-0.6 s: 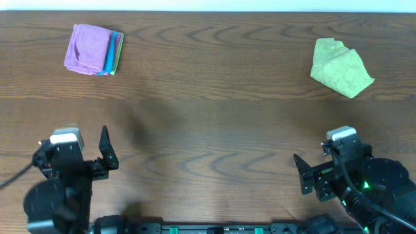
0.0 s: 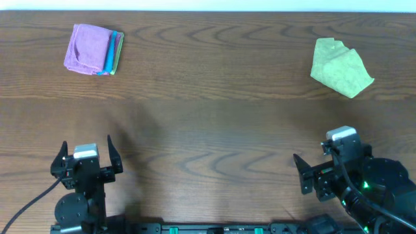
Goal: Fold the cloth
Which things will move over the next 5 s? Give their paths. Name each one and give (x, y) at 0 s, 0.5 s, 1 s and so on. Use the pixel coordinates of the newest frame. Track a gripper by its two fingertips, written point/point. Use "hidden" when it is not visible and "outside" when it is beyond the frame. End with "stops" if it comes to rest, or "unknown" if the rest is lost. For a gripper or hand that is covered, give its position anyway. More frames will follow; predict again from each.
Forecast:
robot's left gripper: (68, 142)/(108, 137) (78, 142)/(117, 138) (86, 136)/(121, 132) stops
robot's right gripper: (295, 156)/(336, 142) (295, 156)/(336, 142) (295, 156)/(336, 142) (295, 156)/(336, 142) (295, 156)/(336, 142) (295, 156)/(337, 142) (311, 154)/(357, 148) (297, 142)/(335, 139) (300, 140)/(336, 140) stops

